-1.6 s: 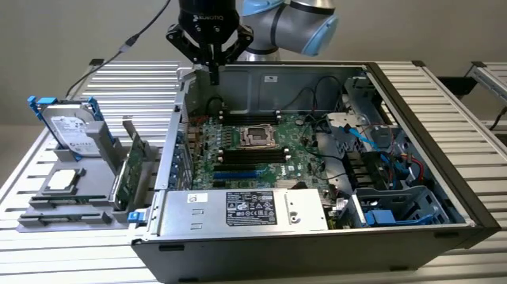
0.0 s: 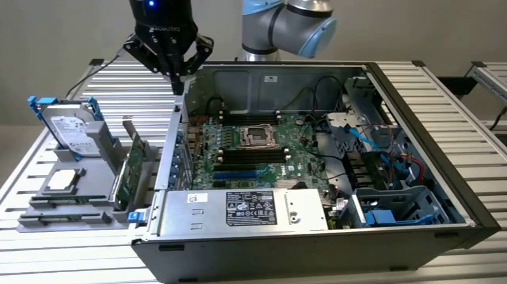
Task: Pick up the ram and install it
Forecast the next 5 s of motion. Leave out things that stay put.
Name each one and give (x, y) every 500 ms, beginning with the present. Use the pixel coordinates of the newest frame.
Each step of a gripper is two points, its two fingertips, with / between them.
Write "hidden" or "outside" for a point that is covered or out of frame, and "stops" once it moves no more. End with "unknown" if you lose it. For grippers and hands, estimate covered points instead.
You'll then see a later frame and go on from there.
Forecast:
gripper: (179, 92)/(179, 92) (165, 95)/(165, 95) (151, 98)/(150, 98) (137, 101)/(136, 101) (123, 105)/(123, 104) (110, 108)/(110, 108) (97, 111)/(97, 111) (84, 114)/(84, 114) (73, 117)/(73, 117) (63, 121)/(63, 121) (53, 125)/(53, 125)

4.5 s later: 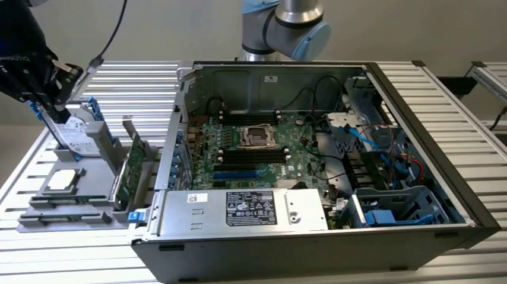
gripper: (63, 121)/(63, 121) (53, 125)/(53, 125) (53, 125)/(52, 125) (53, 125)/(52, 125) (53, 125)/(52, 125) (52, 126)/(52, 126) stops

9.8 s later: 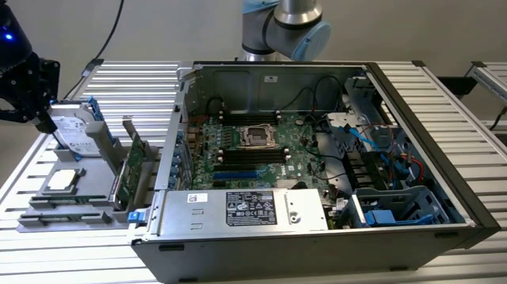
gripper: (48, 132)/(48, 132) (48, 132)/(48, 132) (48, 132)/(48, 133) (47, 133)/(47, 133) (49, 131)/(46, 135) (50, 134)/(43, 143) (47, 144)/(41, 154) (45, 155)/(39, 165) (43, 165)/(37, 176) (42, 175)/(35, 186) (43, 180)/(37, 192)

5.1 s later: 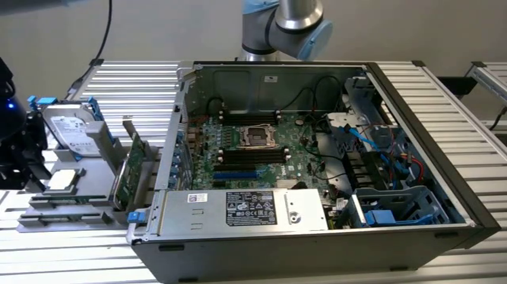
gripper: (44, 181)/(38, 192) (47, 185)/(41, 196) (49, 188)/(45, 199) (52, 191)/(48, 202) (54, 195)/(50, 206) (57, 199)/(53, 210) (59, 202)/(55, 213) (62, 205)/(58, 216) (65, 207)/(61, 218) (67, 210)/(63, 220) (68, 212)/(65, 223)

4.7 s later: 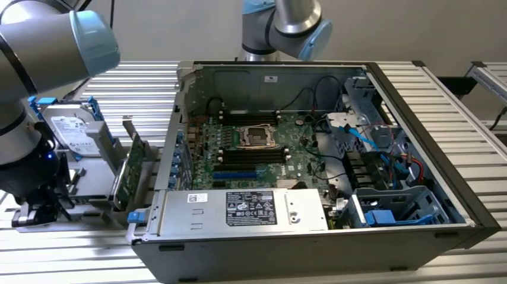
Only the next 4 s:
green RAM stick: (63, 218) (63, 218) (63, 218) (63, 218) (63, 217) (63, 216) (62, 214) (57, 210) (51, 204)
gripper: (68, 211)/(64, 221) (69, 213)/(65, 224) (71, 213)/(67, 223) (72, 213)/(68, 223) (71, 216)/(70, 220) (71, 217)/(70, 219) (70, 217)/(70, 219) (65, 212)/(65, 214) (59, 206)/(58, 208)

